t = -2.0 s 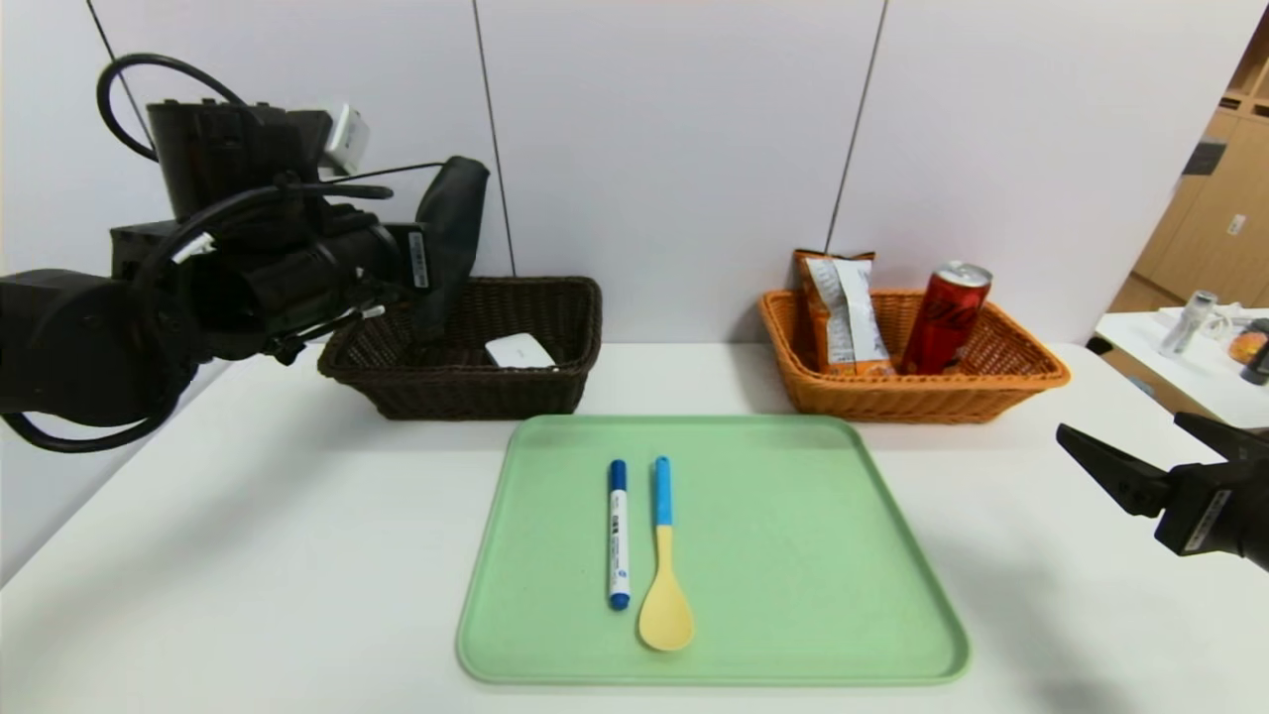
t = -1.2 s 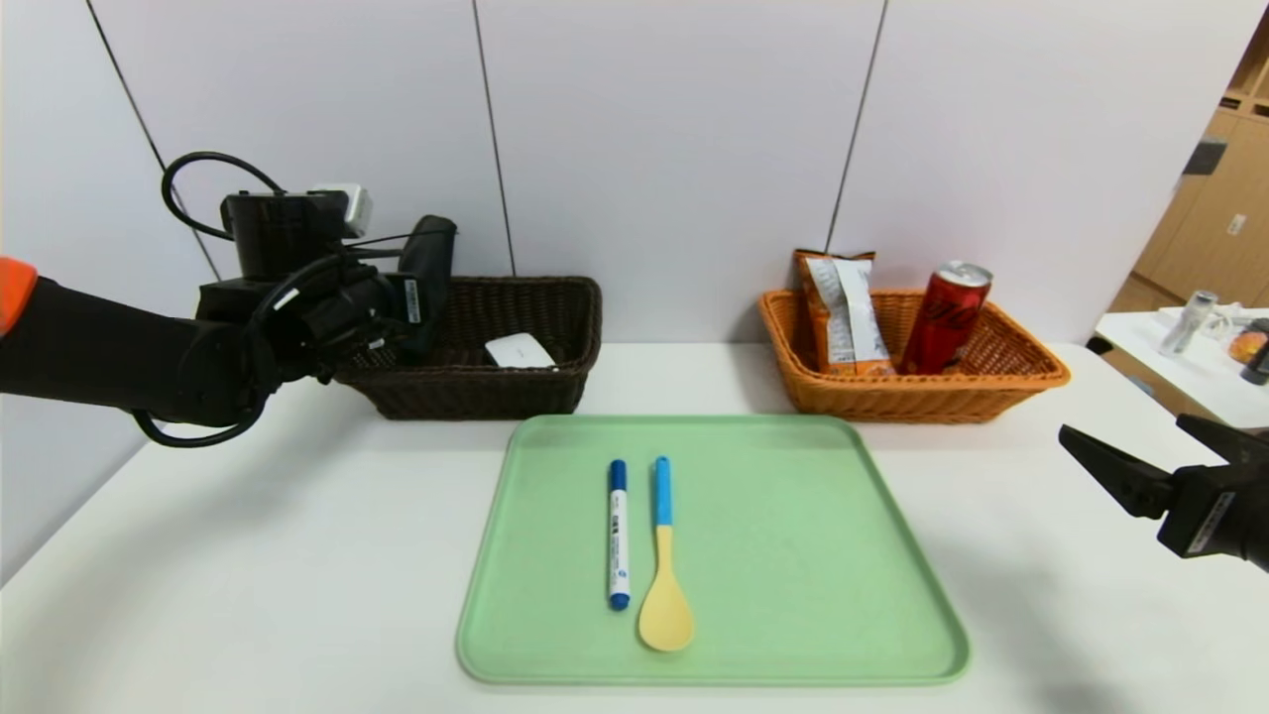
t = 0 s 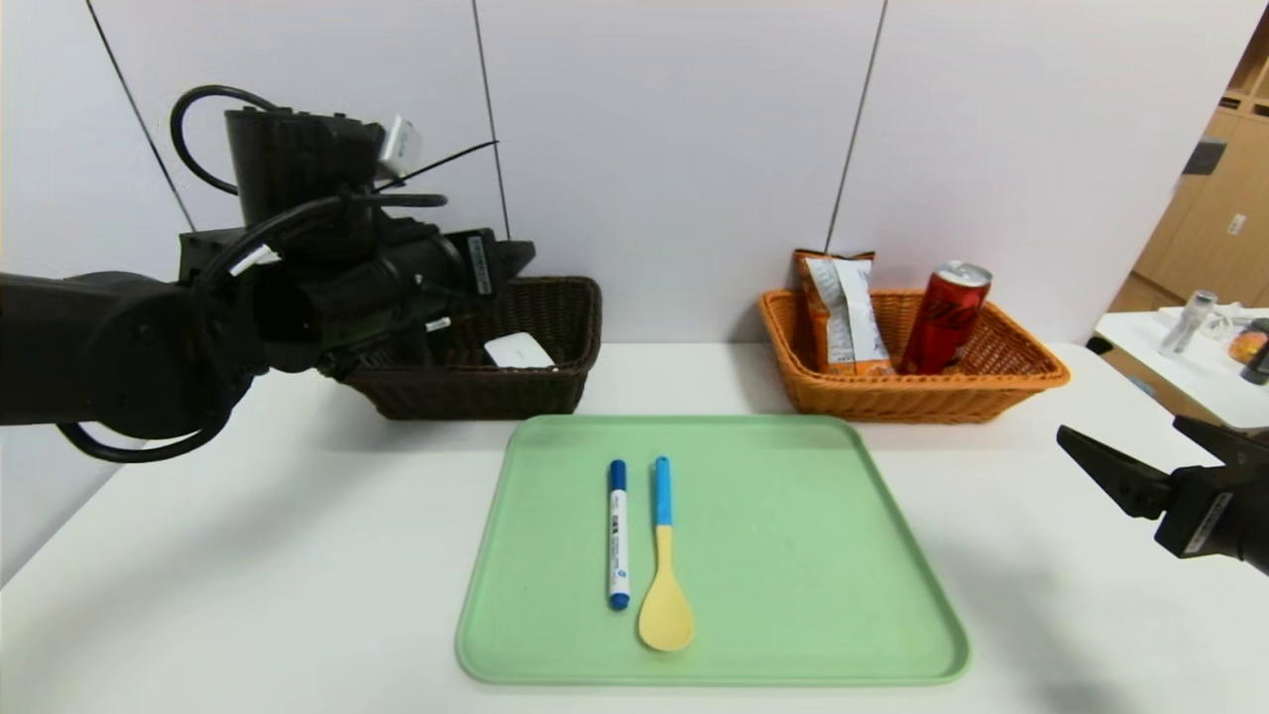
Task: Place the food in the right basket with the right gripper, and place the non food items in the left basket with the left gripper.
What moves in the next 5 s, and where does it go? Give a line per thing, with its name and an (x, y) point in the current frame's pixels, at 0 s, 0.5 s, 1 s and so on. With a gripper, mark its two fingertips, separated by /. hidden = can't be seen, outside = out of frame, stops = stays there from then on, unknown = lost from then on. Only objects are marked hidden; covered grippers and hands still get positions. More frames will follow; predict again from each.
blue and white marker: (619, 534) (619, 534) (619, 534) (619, 534) (613, 535) (597, 535) (582, 528) (559, 457) (473, 322) (437, 286) (448, 314)
robot's left gripper: (452, 262)/(528, 253) (486, 408)/(581, 409) (513, 492)/(610, 507) (528, 504)/(622, 521) (536, 502)/(627, 518) (560, 503)/(608, 512) (579, 507)/(586, 508) (568, 433)/(575, 434) (467, 264)/(474, 265) (438, 267)/(444, 268) (451, 291)/(457, 291)

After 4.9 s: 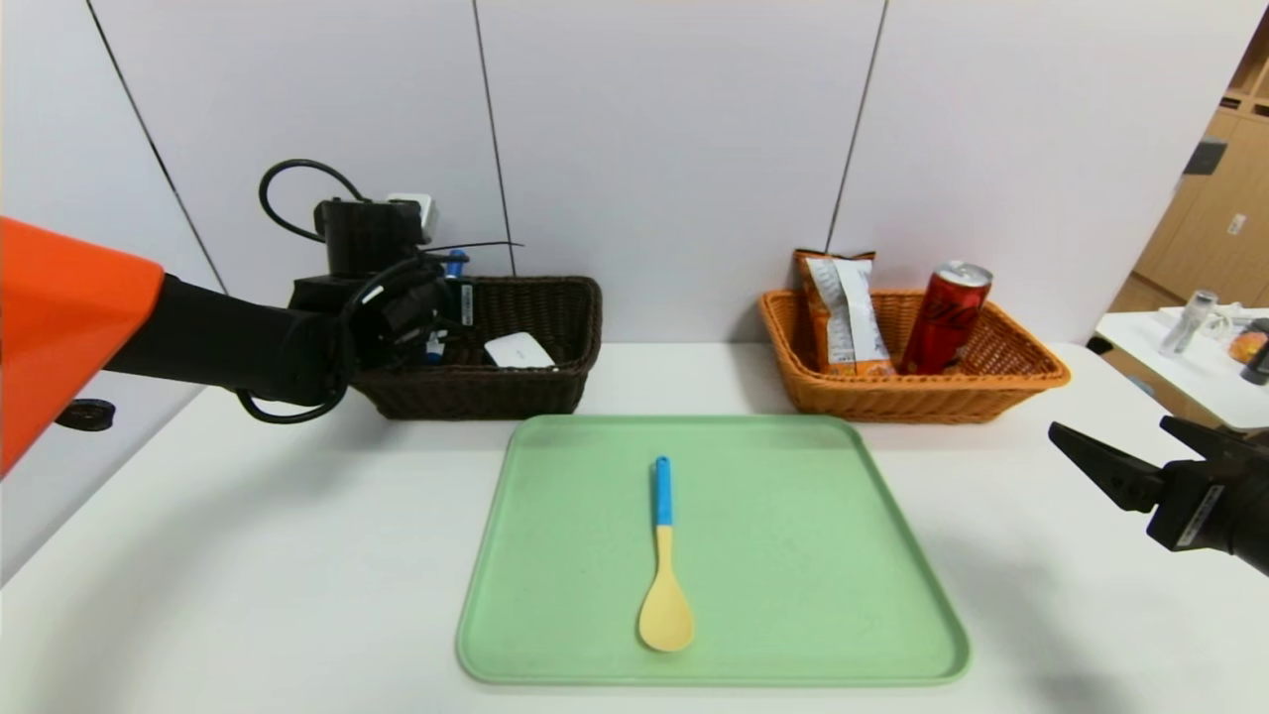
yellow spoon with blue handle: (664, 559) (664, 559) (664, 559) (664, 559) (664, 559) (664, 559) (664, 559) (662, 559) (650, 554) (571, 402) (498, 294)
robot's left gripper: (448, 288)/(455, 289) (445, 297)/(466, 298) (431, 277)/(488, 279) (530, 297)/(615, 298) (542, 448)/(646, 444) (596, 489)/(697, 486) (611, 514)/(703, 519) (635, 524)/(669, 527) (645, 522)/(652, 523) (595, 366)/(602, 366) (476, 237)/(483, 237)
robot's right gripper: (1079, 424)/(1188, 422) (1078, 427)/(1187, 425) (1078, 429)/(1187, 427) (1080, 440)/(1188, 437) (1089, 435)/(1200, 432) (1103, 435)/(1215, 430) (1109, 443)/(1219, 435) stops

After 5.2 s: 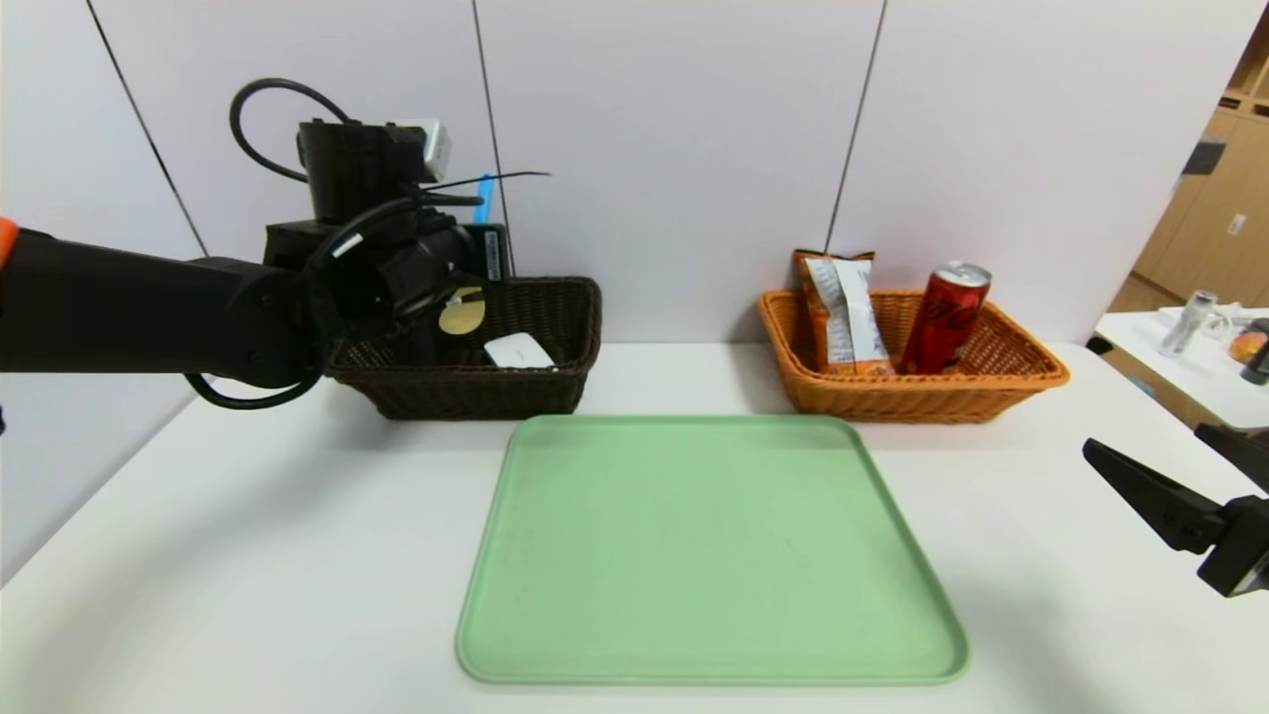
yellow spoon with blue handle: (472, 264) (479, 297) (481, 320) (481, 331) stops
robot's left gripper: (476, 239)/(483, 239) (484, 276)/(489, 277) (478, 288)/(498, 290) (452, 268)/(509, 273) (339, 239)/(429, 244) (130, 402)/(261, 411) (16, 553)/(154, 549) outside/(69, 559) outside/(54, 696) outside outside
robot's right gripper: (1117, 442)/(1227, 432) (1127, 441)/(1239, 431) (1130, 442)/(1242, 432) (1132, 439)/(1245, 429) (1183, 437)/outside outside outside outside outside outside outside

